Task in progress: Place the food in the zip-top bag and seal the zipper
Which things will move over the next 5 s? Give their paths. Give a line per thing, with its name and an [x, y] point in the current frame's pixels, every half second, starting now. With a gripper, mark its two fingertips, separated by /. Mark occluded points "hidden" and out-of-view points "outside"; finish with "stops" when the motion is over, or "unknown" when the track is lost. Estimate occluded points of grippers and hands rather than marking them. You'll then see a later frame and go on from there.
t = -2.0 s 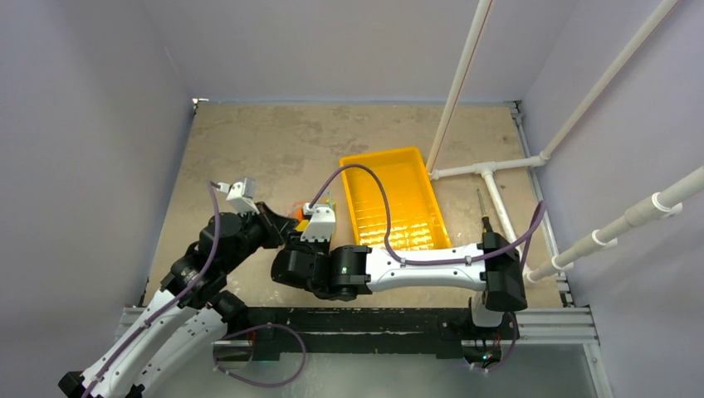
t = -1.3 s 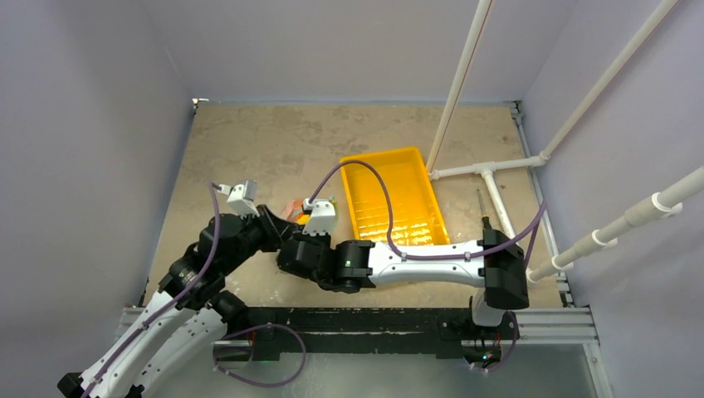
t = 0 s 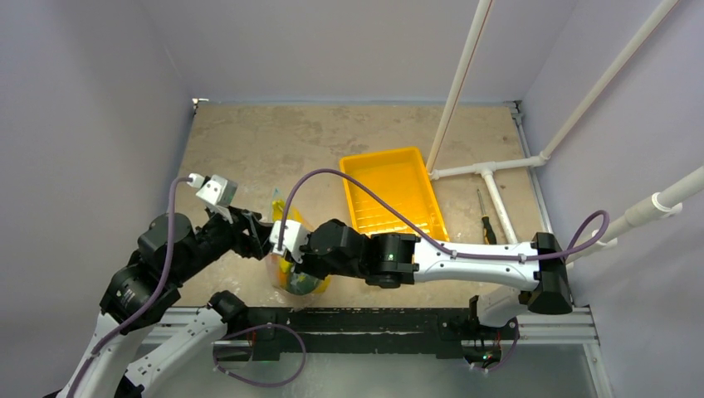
clear zip-top bag with colorful food: [295, 254] [295, 276] [296, 298] [298, 305] [301, 309] [300, 308] [293, 298] [288, 285] [281, 276] [277, 278] [273, 280]
robot's left gripper: [264, 216]/[284, 226] [275, 224]/[289, 245] [293, 249]/[295, 282] [308, 263]/[302, 301] [311, 274]/[302, 315] [311, 292]/[311, 292] [311, 282]/[311, 282] [302, 265]/[302, 265] [294, 255]/[294, 255] [287, 255]/[287, 255] [285, 255]/[285, 255]
robot's right gripper: [293, 258]/[293, 258] [293, 265]/[293, 265] [304, 284]/[304, 284] [307, 293]/[307, 293] [307, 292]/[307, 292] [308, 286]/[308, 286] [323, 266]/[324, 245] [341, 264]/[345, 239] [325, 265]/[329, 244] [312, 260]/[316, 245] [315, 250]/[319, 238]

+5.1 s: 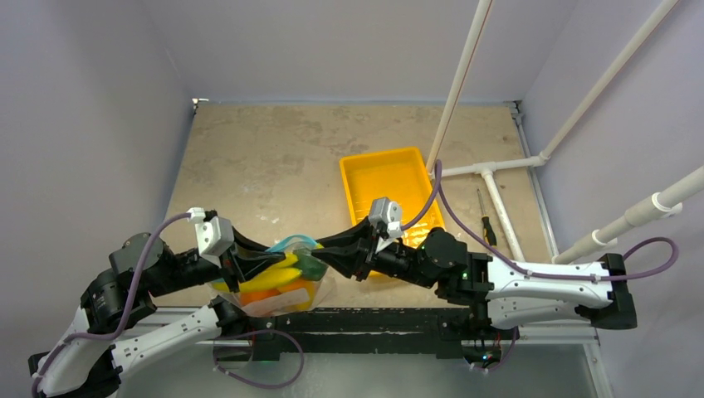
clear zip-top bag with colorful food: [272, 280] [272, 283] [276, 289] [308, 307] [299, 314] [288, 304] [305, 294] [296, 288] [290, 287] [286, 287] [283, 287]
robot's left gripper: [285, 255]/[285, 255] [286, 258]/[286, 258] [287, 262]/[289, 271] [291, 257]/[294, 286] [307, 265]/[305, 301] [313, 260]/[313, 295] [309, 250]/[315, 282] [310, 259]/[312, 272] [311, 265]/[311, 265] stops
robot's right gripper: [313, 250]/[315, 243] [316, 249]/[316, 249] [310, 266]/[310, 266] [307, 282]/[307, 282] [302, 281]/[302, 281] [301, 270]/[301, 270] [302, 262]/[302, 262] [306, 258]/[306, 258] [307, 257]/[307, 257] [319, 259]/[324, 239] [321, 283]/[324, 260]

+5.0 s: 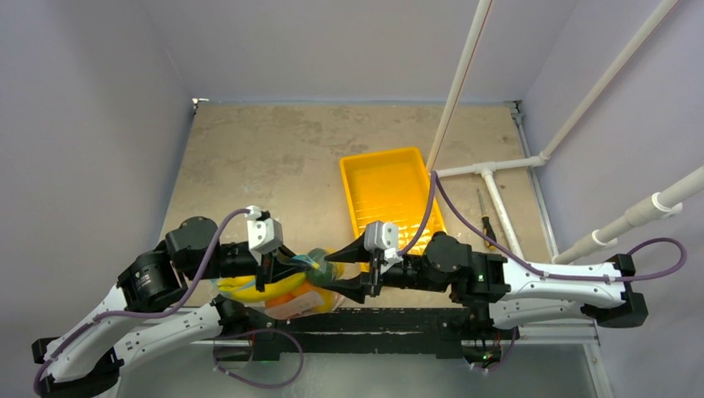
clear zip-top bag with colorful food: [283, 287] [280, 287] [280, 287] [283, 288] [307, 296] stops
robot's right gripper: [321, 283]/[324, 260] [314, 279]/[317, 257] [307, 276]/[308, 266] [308, 268]/[308, 268] [306, 272]/[306, 272] [309, 271]/[309, 271] [317, 276]/[318, 270] [326, 285]/[329, 266] [322, 279]/[323, 275] stops

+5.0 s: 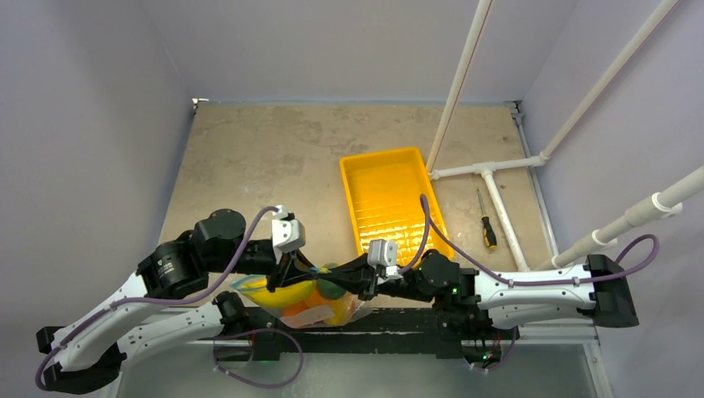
robot's left gripper: [319, 274]/[319, 276] [312, 266]/[313, 286] [314, 261]/[314, 290] [319, 266]/[319, 285] [320, 270]/[320, 282] [321, 273]/[321, 280] [321, 275]/[321, 275] [325, 267]/[325, 267] [327, 255]/[327, 255] [322, 256]/[322, 256] [324, 263]/[324, 263]
robot's right gripper: [320, 275]/[320, 275] [317, 280]/[317, 280] [316, 281]/[316, 281] [315, 280]/[315, 280] [315, 279]/[315, 279] [315, 277]/[315, 277] [315, 277]/[315, 277] [320, 268]/[320, 268] [328, 253]/[328, 253] [332, 248]/[334, 245] [330, 267]/[335, 251]

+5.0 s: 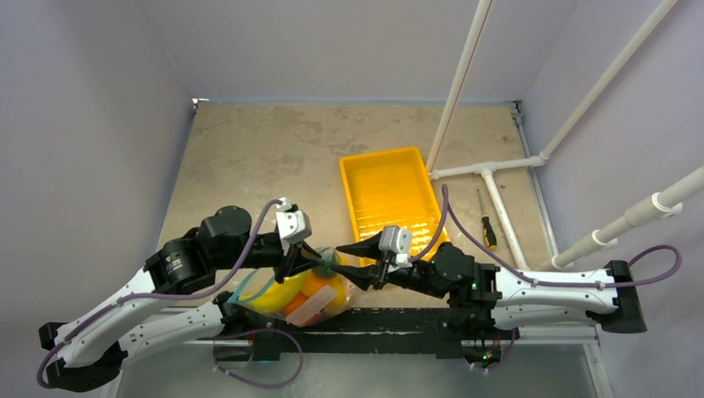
robot's left gripper: [324, 262]/[324, 262] [324, 272]/[324, 272] [323, 275]/[323, 275] [323, 276]/[323, 276] [322, 275]/[322, 275] [322, 273]/[322, 273] [321, 261]/[321, 261] [320, 258]/[320, 258] [320, 269]/[320, 269] [320, 275]/[320, 275] [320, 276]/[320, 276]
robot's right gripper: [331, 266]/[336, 250] [326, 283]/[329, 262] [319, 288]/[323, 262] [310, 284]/[313, 261] [309, 278]/[311, 265] [308, 275]/[308, 275] [321, 257]/[321, 257] [330, 253]/[334, 243] [328, 270]/[329, 254] [322, 279]/[322, 270] [321, 276]/[321, 273]

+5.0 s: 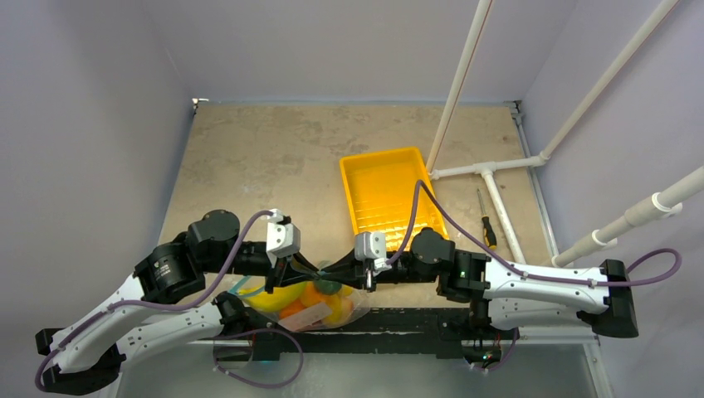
robot's left gripper: [320, 276]/[320, 276] [320, 274]/[320, 274] [305, 272]/[305, 272] [306, 273]/[306, 273] [311, 277]/[311, 277] [313, 278]/[313, 278] [313, 277]/[313, 277] [304, 276]/[304, 276] [306, 275]/[306, 275] stops
robot's right gripper: [321, 276]/[321, 273] [322, 271]/[322, 271] [336, 247]/[336, 247] [323, 272]/[325, 254] [316, 278]/[317, 263] [314, 278]/[314, 270] [314, 275]/[314, 275] [330, 253]/[330, 253] [322, 273]/[324, 255] [314, 279]/[315, 266] [313, 273]/[313, 273]

